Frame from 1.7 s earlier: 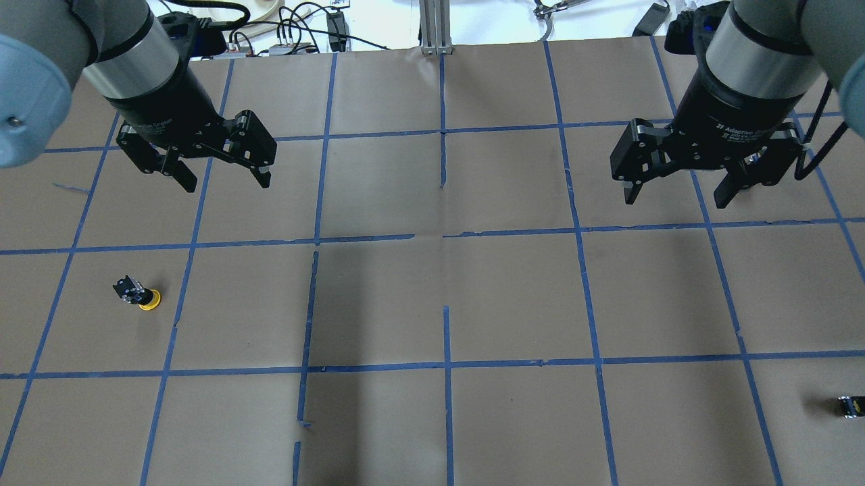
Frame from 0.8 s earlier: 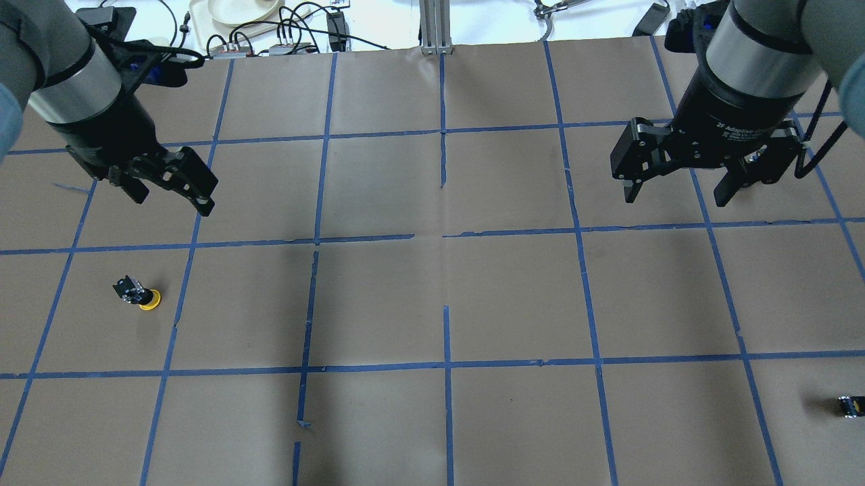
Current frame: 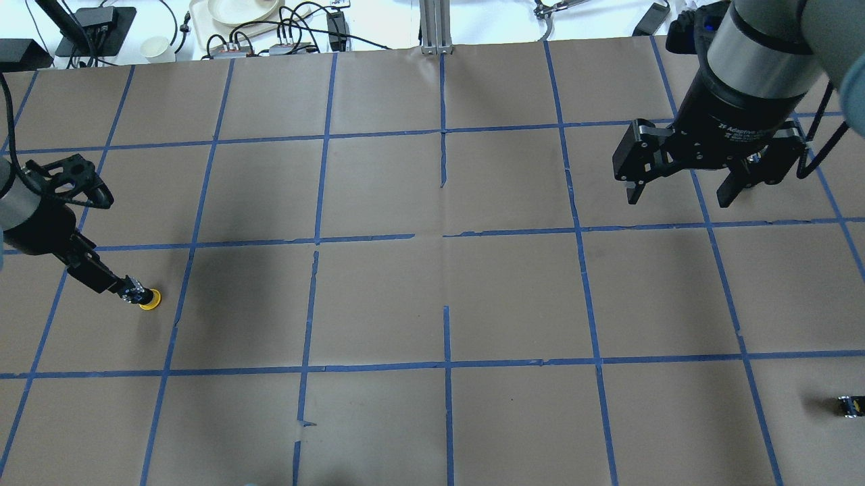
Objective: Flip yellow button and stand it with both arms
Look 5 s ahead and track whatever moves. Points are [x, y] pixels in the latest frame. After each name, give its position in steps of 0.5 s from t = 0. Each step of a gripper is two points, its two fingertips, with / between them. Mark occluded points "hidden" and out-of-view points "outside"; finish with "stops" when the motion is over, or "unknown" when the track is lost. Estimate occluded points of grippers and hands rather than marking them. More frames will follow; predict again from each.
yellow push button: [136, 293] [136, 293] [136, 293] [136, 293] [146, 289] [156, 285] [223, 279] [314, 238] [398, 172] [432, 142] [439, 137]
robot's left gripper: [90, 251]/[118, 286] [100, 265]/[119, 302] [114, 273]/[130, 308] [120, 276]/[134, 308] [124, 281]/[133, 298] [130, 275]/[139, 291] [201, 273]/[208, 285] [305, 245]/[307, 249] [401, 173]/[401, 165] [425, 157]/[425, 144] [439, 152]/[437, 137]
robot's right gripper: [635, 199]/[718, 202] [641, 205]/[726, 207] [641, 221]/[725, 223] [640, 221]/[724, 224] [640, 222]/[724, 225] [641, 225]/[725, 228] [641, 224]/[724, 228] [621, 195]/[697, 210] [567, 135]/[622, 185] [535, 72]/[572, 145] [509, 60]/[538, 143]

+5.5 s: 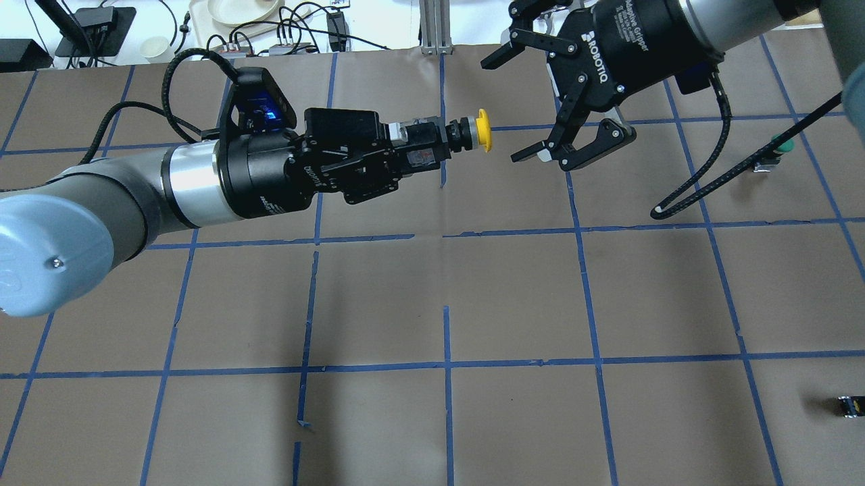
yellow push button: [442, 138] [442, 138] [442, 138] [442, 138] [442, 138] [442, 138] [470, 140] [531, 146] [591, 152] [664, 175] [736, 198]
robot's left gripper: [441, 155]/[438, 135] [441, 155]/[438, 134] [441, 155]/[439, 134] [441, 155]/[439, 134] [441, 156]/[439, 135] [441, 156]/[439, 136] [435, 169]/[430, 129] [419, 181]/[417, 138] [378, 215]/[398, 185] [292, 237]/[334, 233] [210, 219]/[268, 222]
robot's right gripper: [484, 73]/[511, 158] [470, 91]/[497, 174] [466, 92]/[494, 175] [464, 104]/[488, 176] [463, 113]/[482, 170] [464, 123]/[477, 161] [465, 122]/[478, 160] [487, 120]/[501, 156] [597, 131]/[620, 156] [687, 171]/[714, 179] [735, 178]/[759, 177]

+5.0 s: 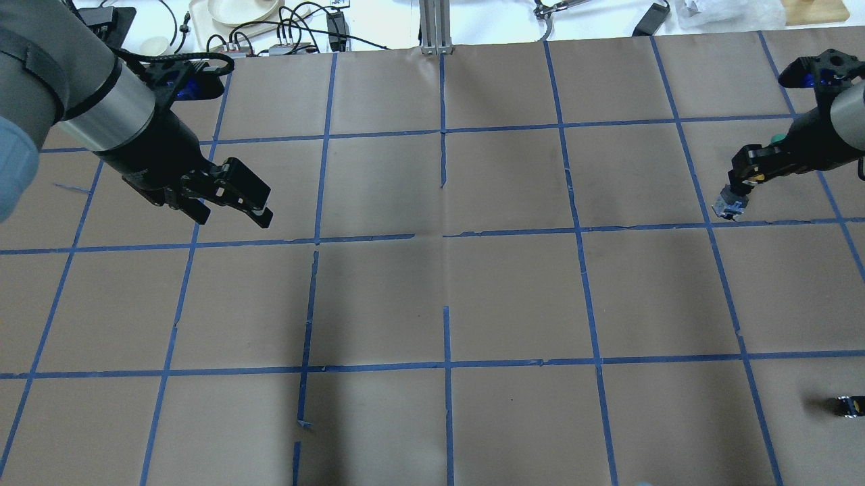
yellow push button: [735, 197] [770, 216] [789, 224] [793, 224] [804, 240] [804, 248] stops
robot's left gripper: [212, 219]/[268, 222] [200, 206]/[266, 211] [195, 201]/[263, 206] [196, 207]/[264, 209] [185, 200]/[254, 196] [178, 187]/[248, 179] [186, 180]/[256, 171] stops
robot's right gripper: [733, 177]/[758, 176] [770, 204]/[790, 195] [794, 219]/[808, 203] [799, 227]/[810, 207] [811, 240]/[823, 222] [813, 245]/[825, 228] [802, 253]/[814, 235] [819, 255]/[846, 221] [845, 226]/outside [799, 172]/[862, 167] [713, 155]/[786, 168]

